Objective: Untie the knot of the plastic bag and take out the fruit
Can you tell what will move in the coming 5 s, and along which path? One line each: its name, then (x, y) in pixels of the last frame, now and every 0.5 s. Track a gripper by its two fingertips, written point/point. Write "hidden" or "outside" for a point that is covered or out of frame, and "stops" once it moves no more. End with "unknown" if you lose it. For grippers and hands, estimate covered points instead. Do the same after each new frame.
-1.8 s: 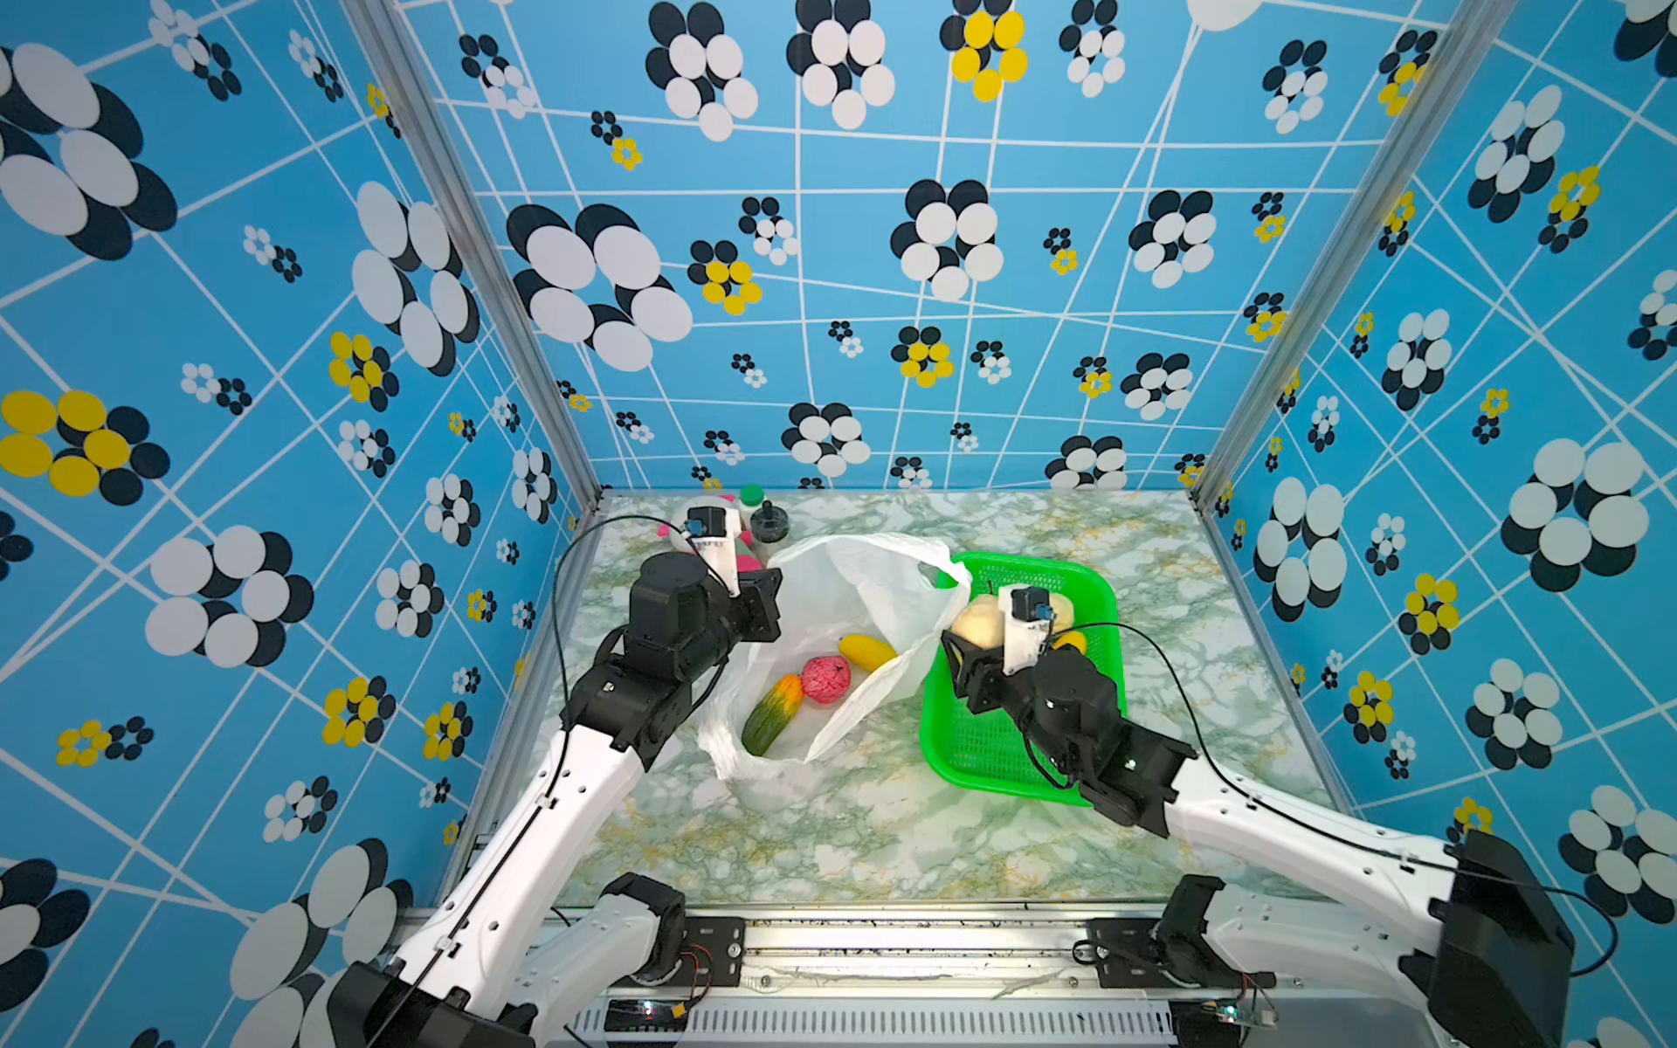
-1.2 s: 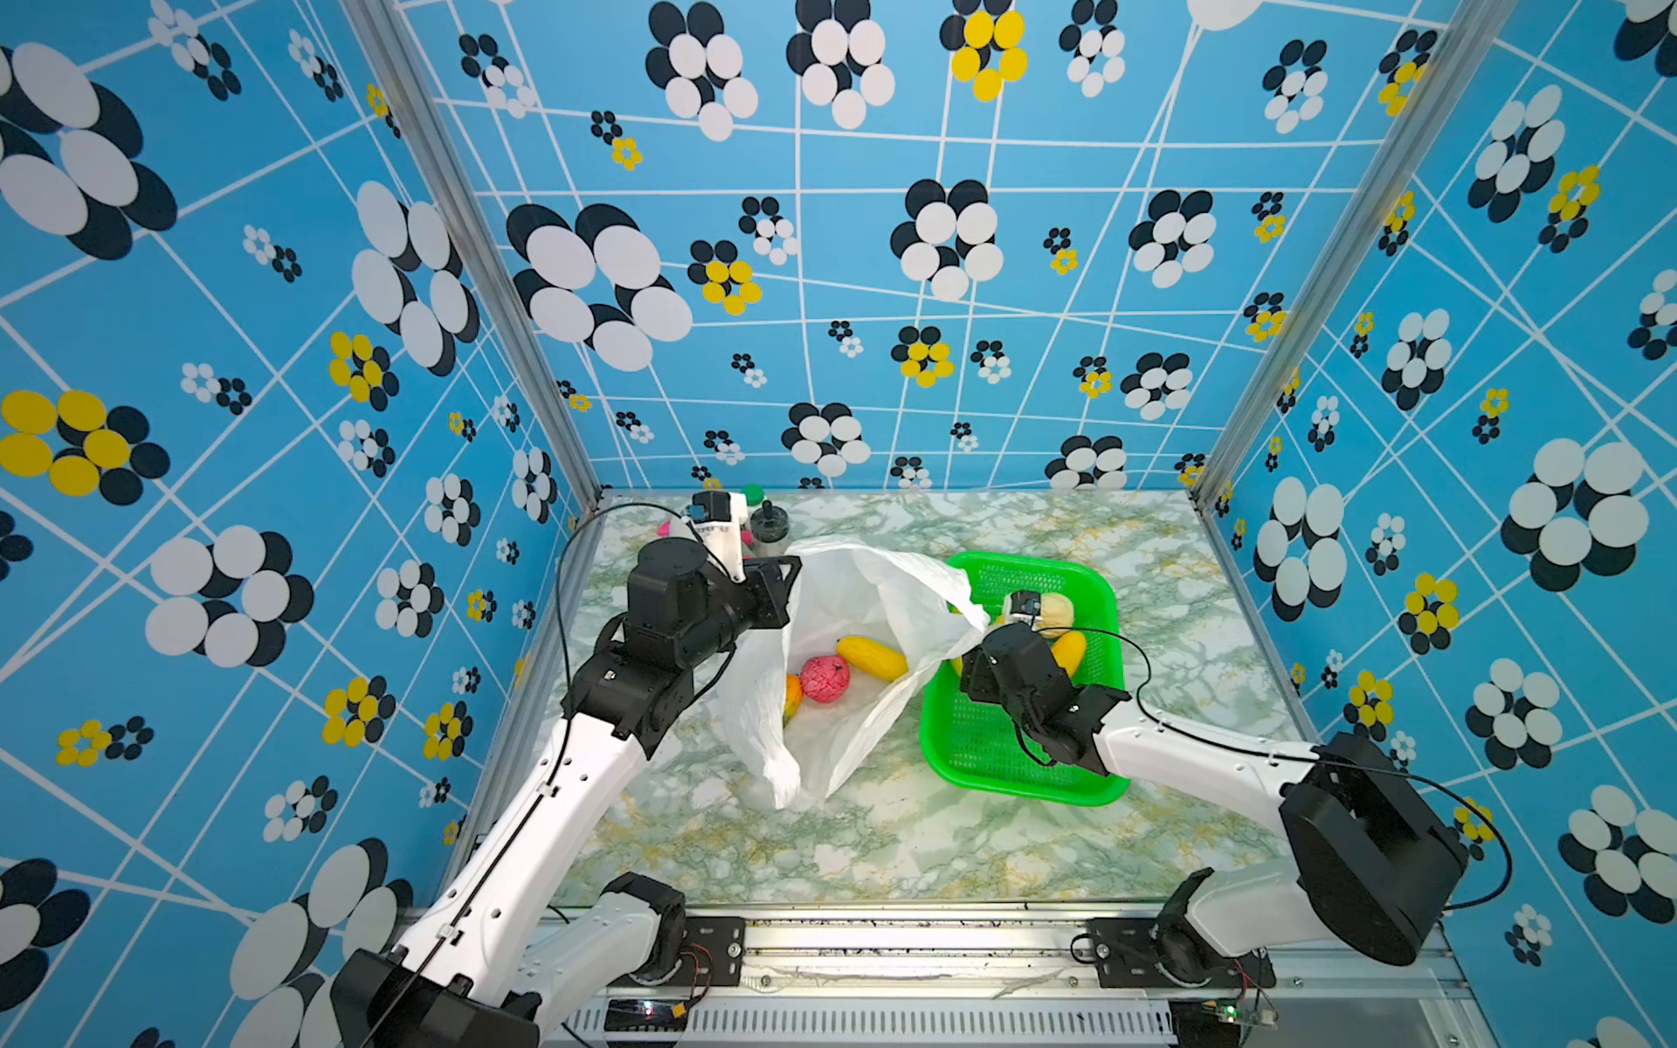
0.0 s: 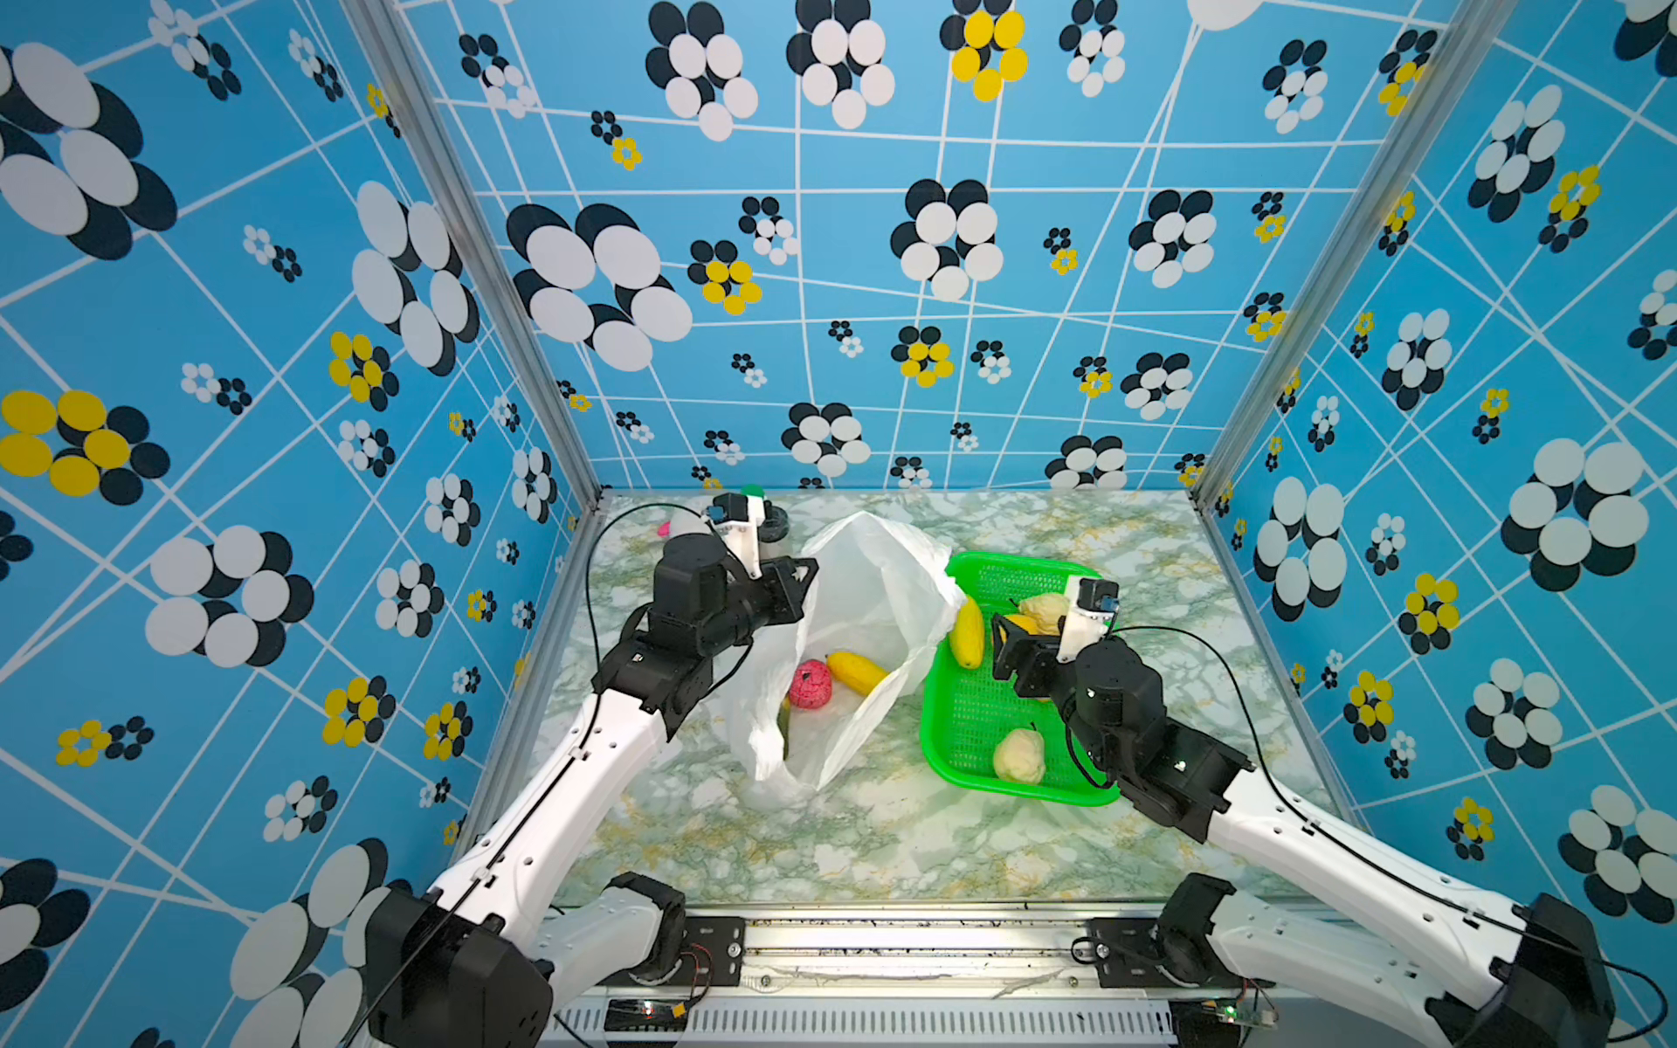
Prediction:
long yellow fruit: (859, 673) (857, 673) hidden hidden hidden (837, 650) (841, 650) hidden hidden (854, 637) (852, 637)
robot's left gripper: (813, 561)/(814, 561) (805, 561)/(805, 561) (801, 560)/(801, 560) (801, 557)/(801, 557) (790, 548)/(790, 548) (800, 587)/(800, 587) (820, 586)/(820, 586) (821, 586)/(821, 586) (823, 584)/(823, 584) (824, 593)/(824, 593) (830, 597)/(830, 598)
robot's right gripper: (995, 618)/(1056, 620) (915, 660)/(962, 629) (795, 673)/(827, 651) (822, 653)/(852, 643) (824, 648)/(864, 637) (829, 676)/(876, 664) (851, 653)/(910, 650) (843, 652)/(899, 650) (864, 656)/(897, 656) (867, 635)/(895, 634) (826, 651)/(870, 644)

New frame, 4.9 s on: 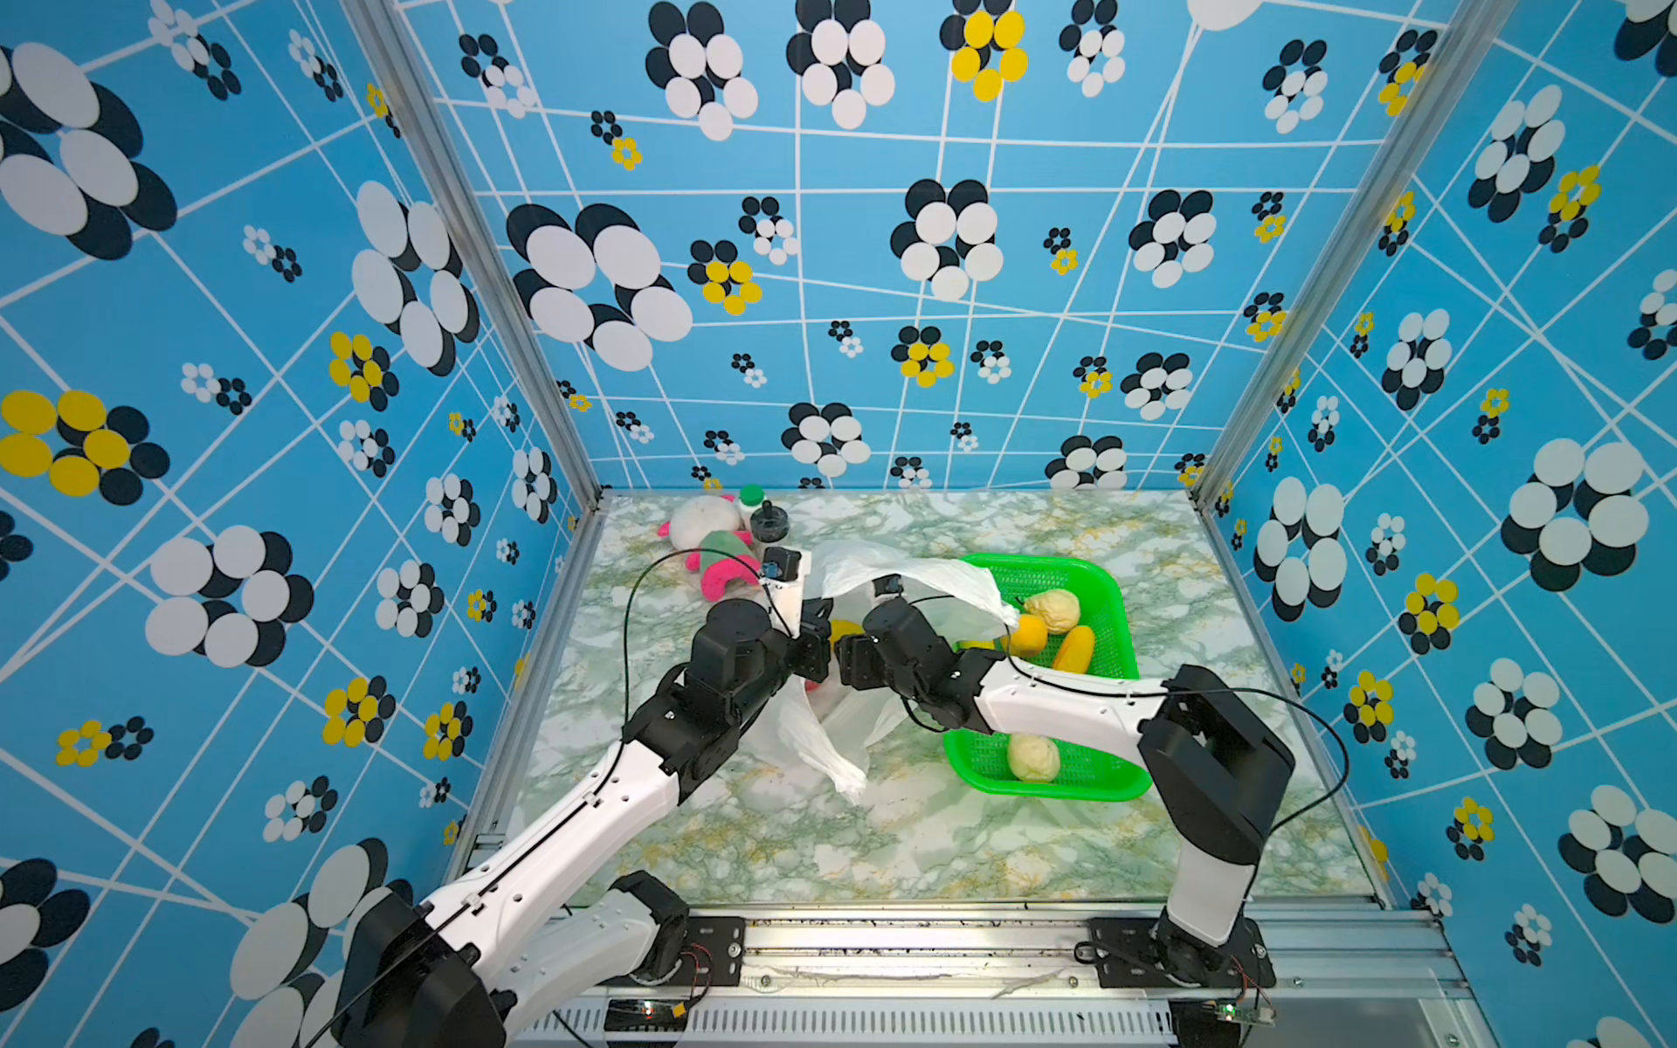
long yellow fruit: (852, 637) hidden hidden hidden hidden (838, 681) hidden hidden (836, 679) (846, 683) (881, 674)
robot's right gripper: (837, 647)/(878, 642) (820, 651)/(876, 635) (817, 635)/(871, 619) (846, 648)/(874, 640) (863, 626)/(881, 622) (844, 656)/(889, 641) (814, 674)/(873, 662) (821, 683)/(874, 674) (794, 657)/(846, 652) (832, 655)/(855, 655) (863, 637)/(883, 638)

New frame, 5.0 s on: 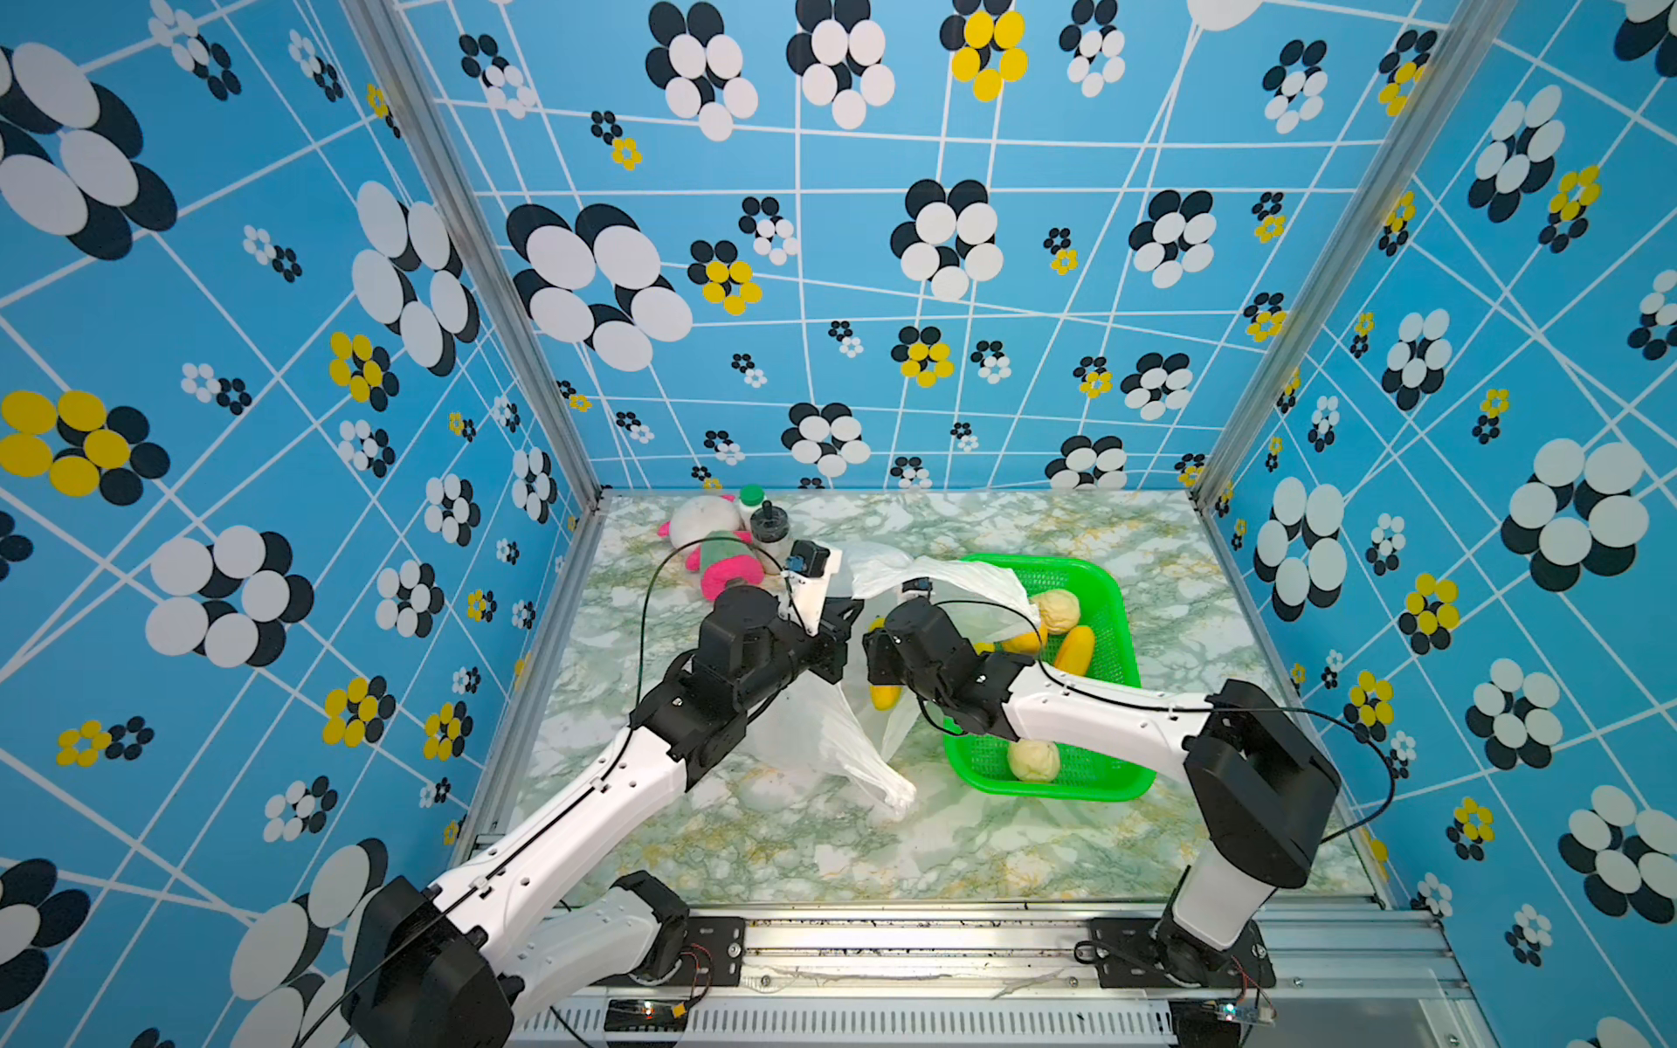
white plastic bag: (859, 671) (863, 675) (858, 629) (884, 550) (893, 586) (893, 586) (889, 583) (882, 579) (875, 575) stops
long yellow fruit: (883, 673) (993, 671) (1067, 663) (1054, 680) (1014, 689) (995, 686) stops
round red fruit: hidden hidden hidden (867, 548) hidden hidden (873, 582) hidden hidden hidden hidden
robot's left gripper: (861, 599)/(861, 599) (891, 605)/(891, 605) (847, 494)/(847, 494) (833, 480)/(833, 480) (855, 598)/(856, 598) (845, 574)/(845, 574) (839, 573)/(839, 573) (839, 559)/(839, 559) stops
robot's right gripper: (865, 638)/(886, 639) (961, 641)/(980, 640) (1060, 621)/(1085, 626) (1048, 636)/(1072, 647) (1011, 663)/(1059, 688) (1005, 639)/(1045, 647) (897, 673)/(917, 661) (855, 631)/(869, 626) (847, 627)/(862, 622) (854, 604)/(868, 602) (872, 621)/(875, 621)

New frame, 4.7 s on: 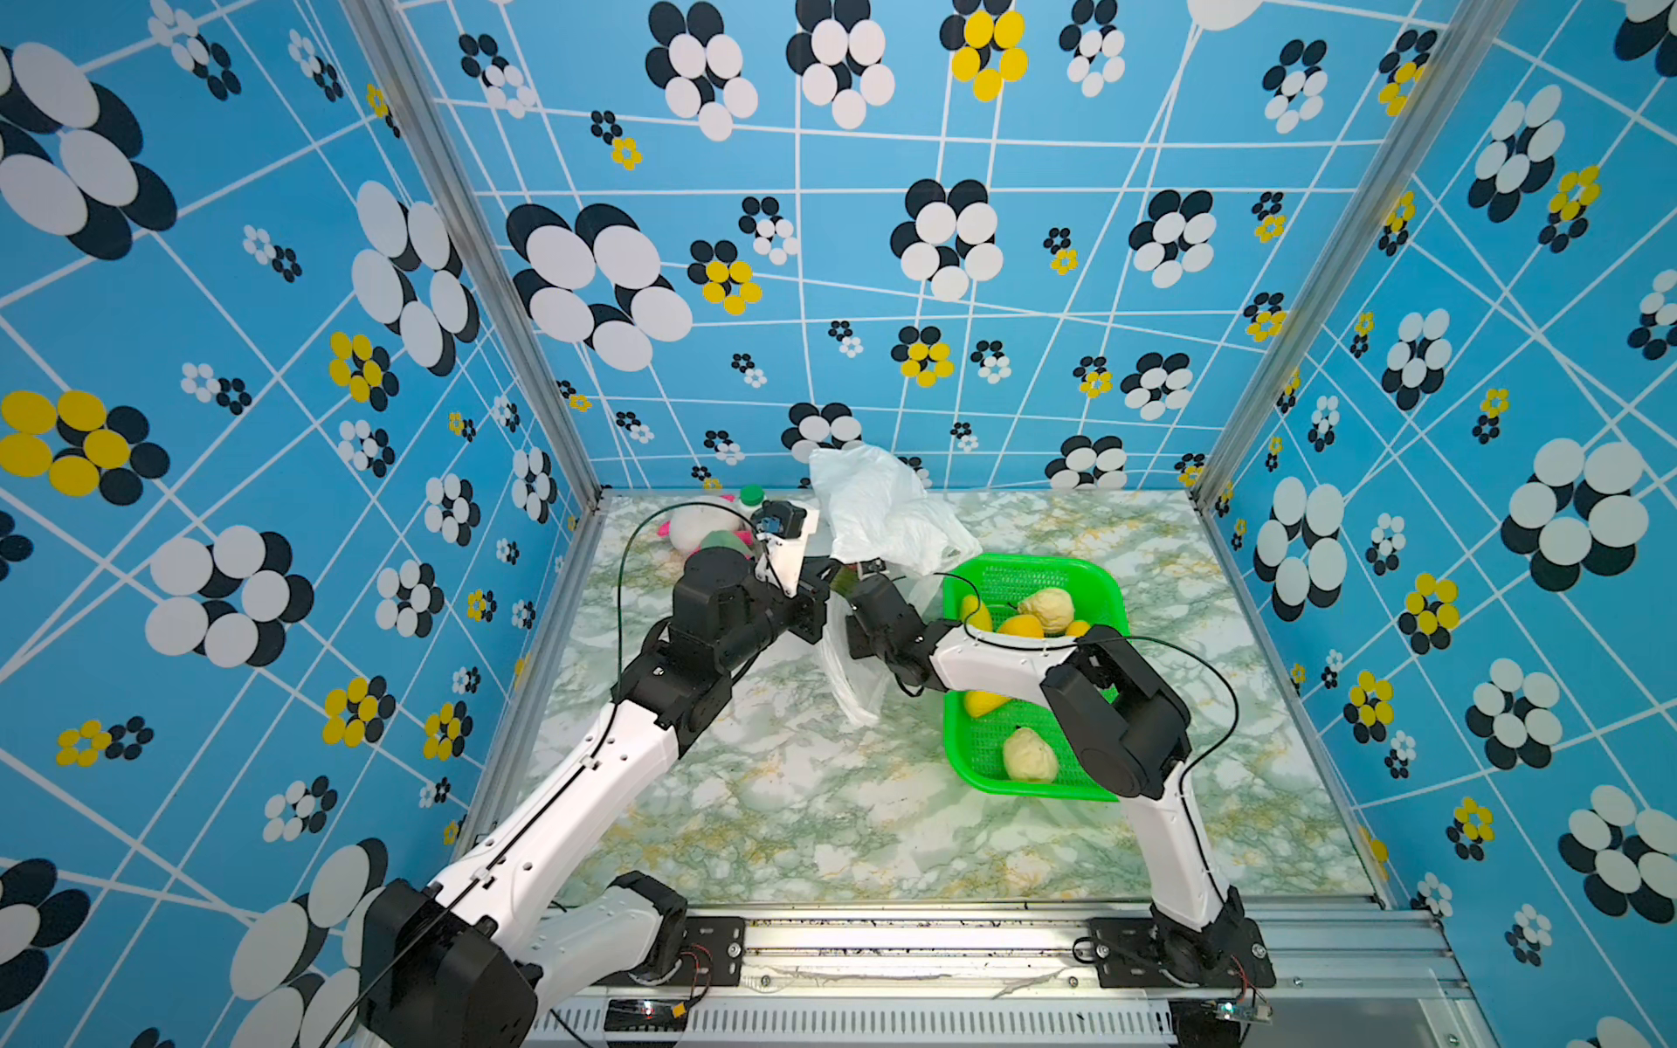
white plastic bag: (870, 566) (862, 579) (857, 587) (851, 594) (845, 607) stops
robot's right gripper: (858, 617)/(872, 614) (861, 593)/(865, 592) (832, 606)/(876, 601) (798, 620)/(851, 610) (778, 677)/(825, 655) (771, 642)/(814, 627) (801, 647)/(818, 642) (863, 629)/(876, 627) (855, 623)/(874, 620) (790, 610)/(833, 605) (772, 609)/(822, 607)

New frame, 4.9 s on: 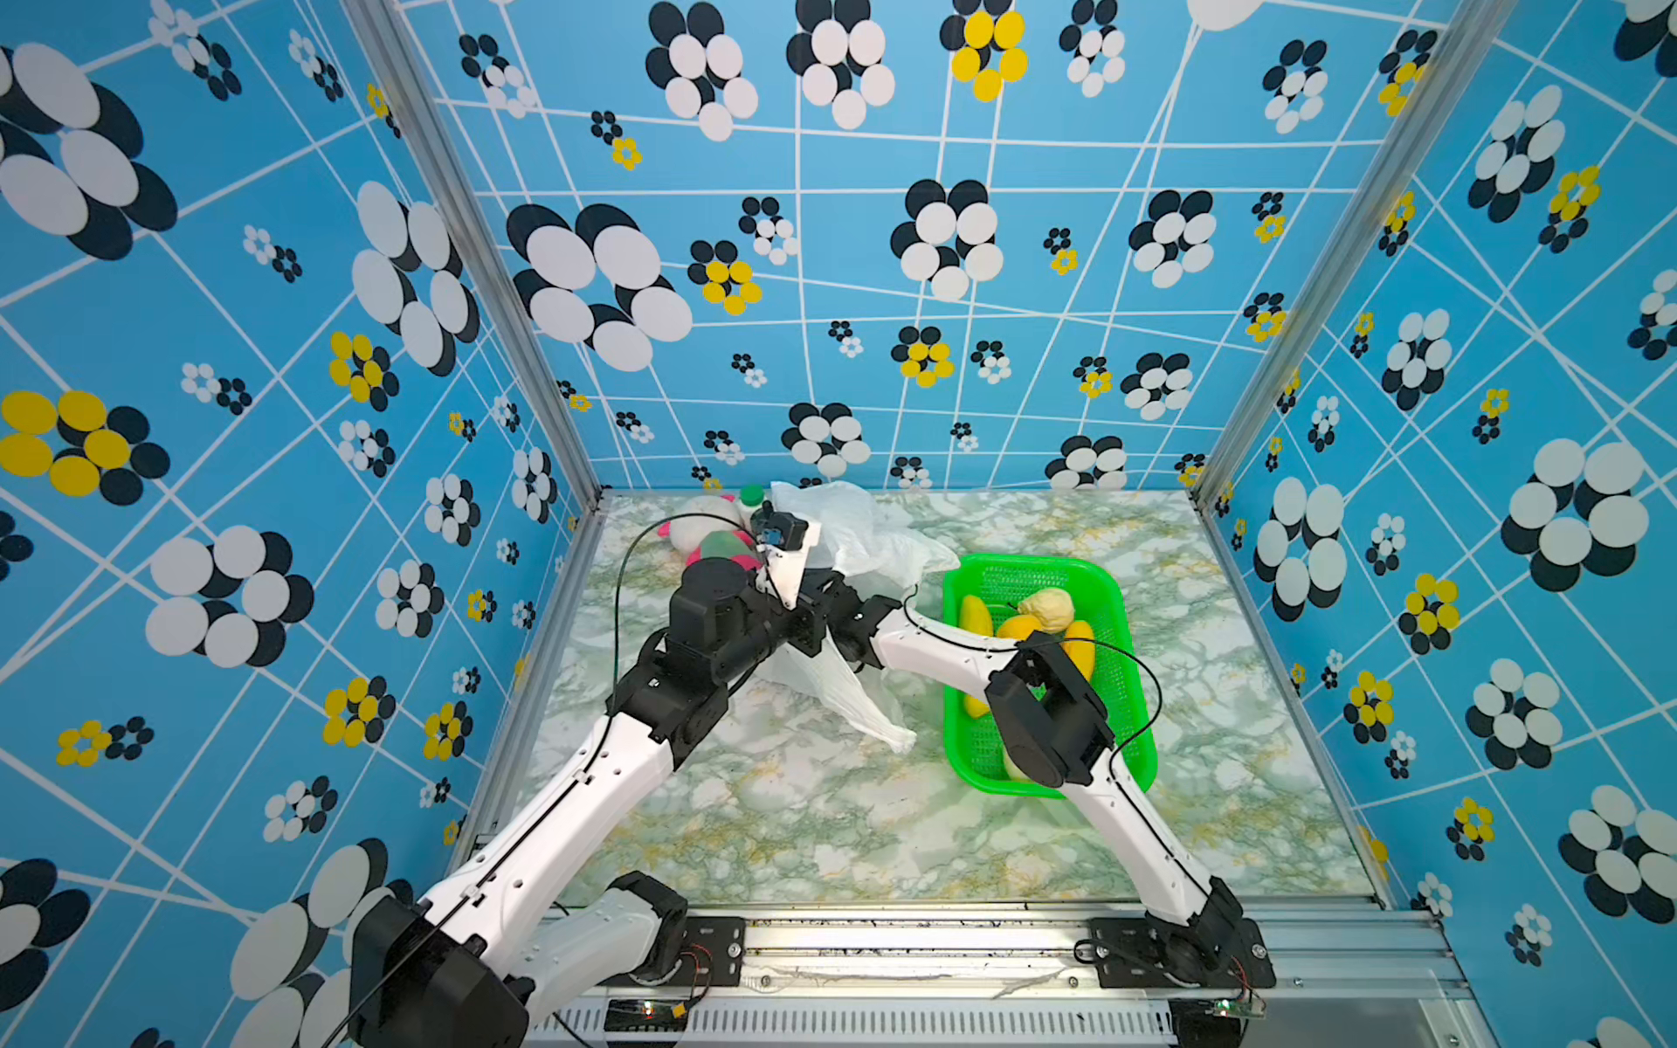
white plastic bag: (841, 605) (844, 610) (846, 612) (852, 616) (857, 614) (857, 616) (857, 616) (857, 616) (852, 618) (840, 627) (840, 645)
round red fruit: hidden hidden hidden (928, 616) (1051, 631) hidden hidden (1066, 689) stops
robot's right gripper: (772, 607)/(826, 603) (792, 618)/(822, 617) (824, 613)/(855, 612) (902, 622)/(934, 622) (1036, 644)/(1070, 658) (1045, 672)/(1076, 691) (1035, 642)/(1084, 669) (932, 677)/(957, 664) (857, 655)/(877, 646) (807, 703)/(831, 688) (797, 718)/(822, 703)

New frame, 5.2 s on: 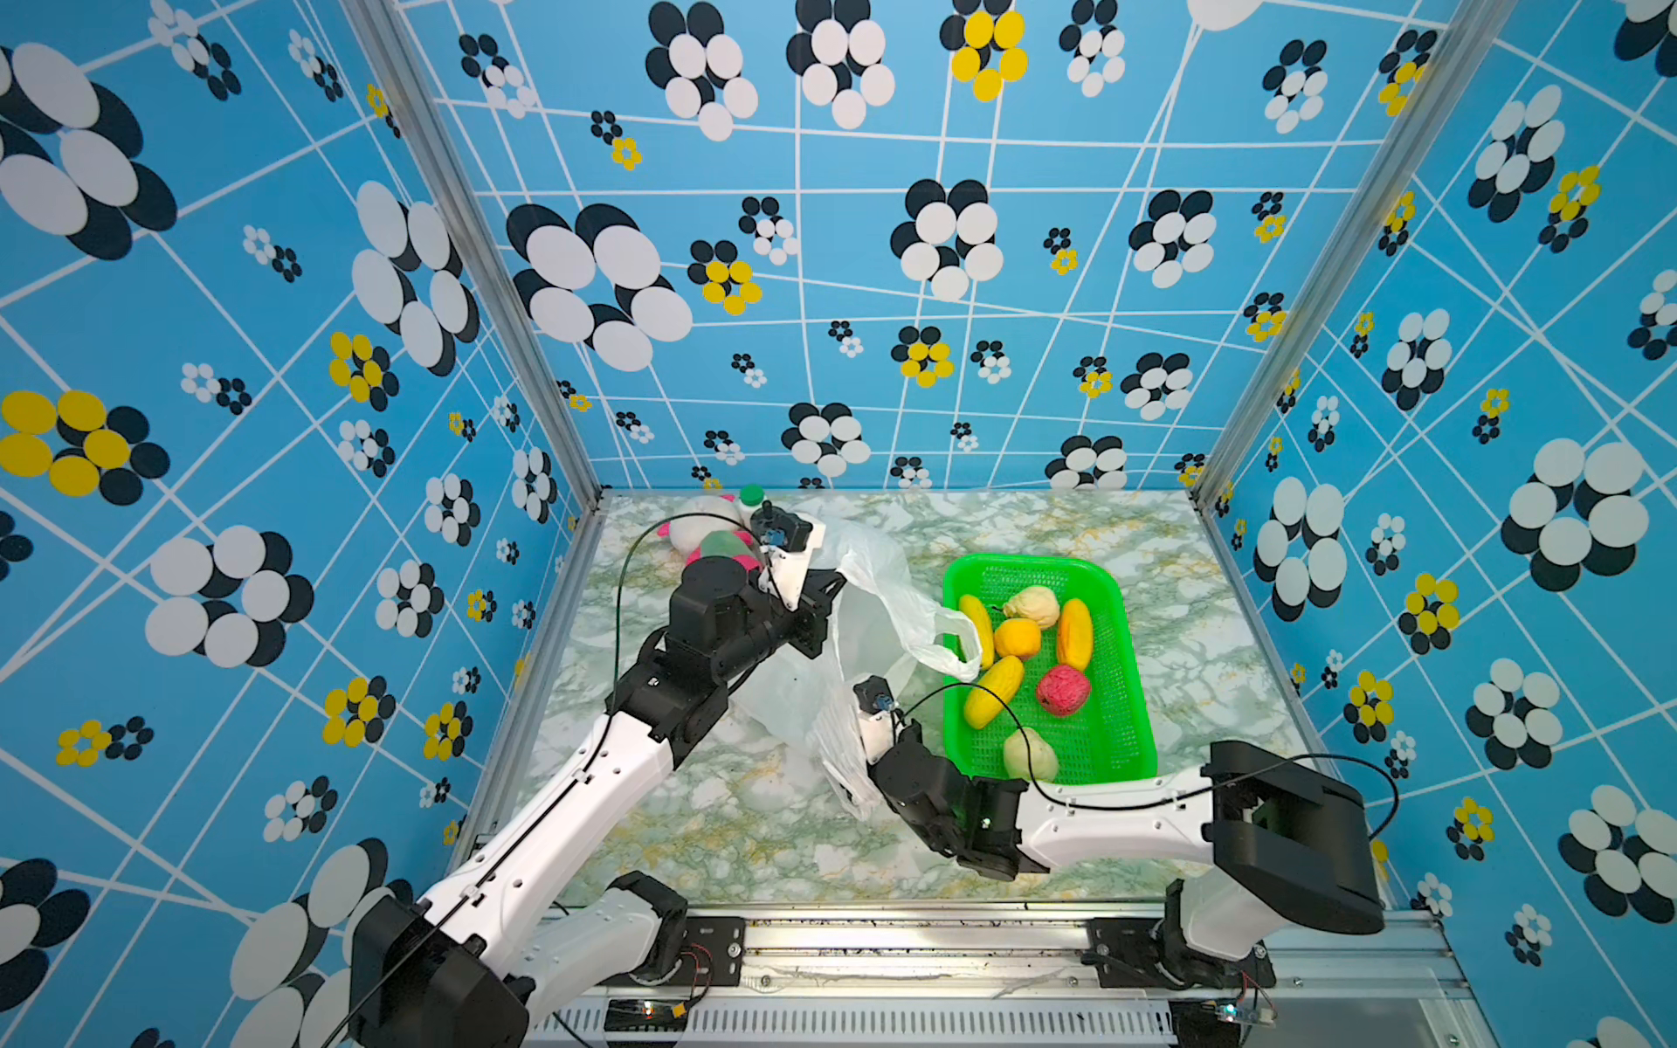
green and orange papaya: hidden hidden hidden hidden hidden hidden hidden hidden hidden (963, 640) (1026, 641)
robot's right gripper: (822, 726)/(854, 707) (846, 686)/(872, 676) (778, 696)/(803, 684) (735, 723)/(767, 707) (765, 703)/(801, 691) (727, 684)/(767, 672) (745, 679)/(766, 673) (800, 682)/(820, 675) (849, 724)/(866, 711) (995, 650)/(1017, 650) (1048, 649)/(1071, 657)

